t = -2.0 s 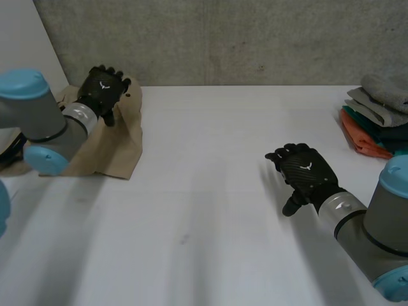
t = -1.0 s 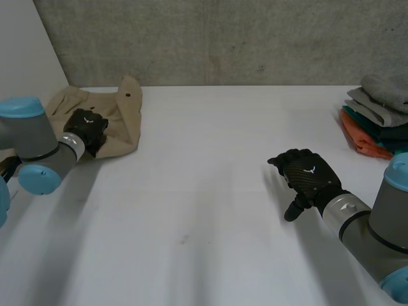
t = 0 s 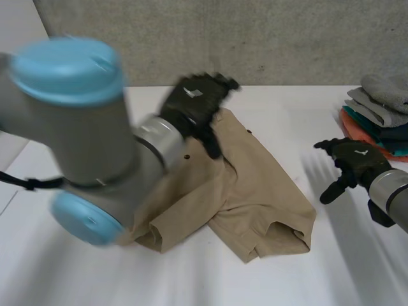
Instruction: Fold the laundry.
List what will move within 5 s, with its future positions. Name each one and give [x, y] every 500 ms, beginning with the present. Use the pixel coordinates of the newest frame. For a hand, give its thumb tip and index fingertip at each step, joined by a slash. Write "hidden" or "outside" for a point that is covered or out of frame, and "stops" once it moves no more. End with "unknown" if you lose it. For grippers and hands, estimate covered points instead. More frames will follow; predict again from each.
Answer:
khaki shorts: [214, 188] [209, 188] [226, 159] [233, 148] [222, 161] [191, 148] [184, 177] [184, 177] [189, 175] [191, 175] [184, 179]
left robot hand: [216, 156]/[237, 86] [161, 154]/[176, 120] [131, 128]/[139, 111] [124, 123]/[129, 109] [120, 142]/[125, 130] [124, 98]/[134, 76] [200, 188]/[229, 124] [114, 224]/[130, 176] [128, 184]/[137, 164] [130, 154]/[135, 136] [128, 161]/[132, 143]
right robot hand: [324, 201]/[315, 146] [296, 228]/[284, 195] [315, 144]/[306, 126] [331, 117]/[322, 91] [326, 179]/[309, 132] [322, 215]/[301, 156] [313, 215]/[290, 158] [263, 219]/[232, 178] [267, 195]/[247, 165] [275, 194]/[257, 161] [264, 210]/[254, 187]

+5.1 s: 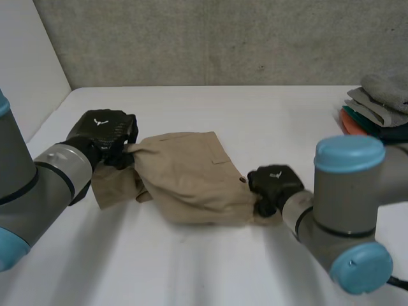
khaki shorts: [183, 180] [198, 144] [205, 79] [214, 151] [222, 214] [223, 225] [224, 225] [225, 223] [224, 216] stops
left robot hand: [127, 162]/[132, 143] [123, 157]/[129, 137] [124, 87]/[129, 67] [136, 186]/[141, 169] [130, 251]/[152, 202] [132, 210]/[149, 175] [161, 191]/[173, 165] [178, 170]/[192, 141] [151, 157]/[165, 131] [126, 199]/[143, 161] [120, 240]/[139, 198]
right robot hand: [263, 212]/[253, 190] [301, 162]/[286, 142] [305, 100]/[293, 78] [312, 188]/[297, 171] [324, 252]/[301, 234] [326, 255]/[300, 235] [326, 253]/[301, 231] [326, 253]/[302, 231] [326, 254]/[301, 231] [324, 250]/[300, 227] [321, 239]/[300, 216]

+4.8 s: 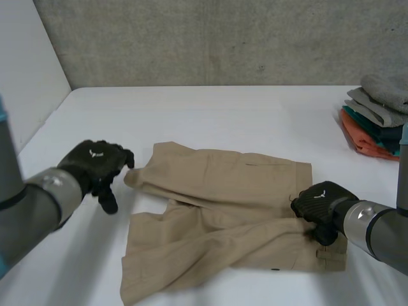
khaki shorts: [225, 215] [225, 215] [229, 219] [235, 228] [246, 74] [222, 140] [231, 217] [233, 231] [233, 229] [233, 226] [229, 224]
left robot hand: [112, 211]/[131, 166] [137, 301]/[157, 268] [105, 273]/[124, 249] [114, 232]/[133, 210] outside [130, 153]/[142, 138] [131, 280]/[155, 251] [185, 195]/[222, 162] [200, 167]/[233, 145] [156, 175]/[173, 157] [125, 189]/[150, 136]
right robot hand: [321, 240]/[300, 217] [322, 237]/[301, 215] [366, 239]/[340, 221] [360, 238]/[330, 218] outside [314, 158]/[300, 142] [340, 271]/[315, 256] [335, 281]/[309, 264] [335, 276]/[308, 257] [332, 281]/[305, 261] [327, 266]/[302, 247]

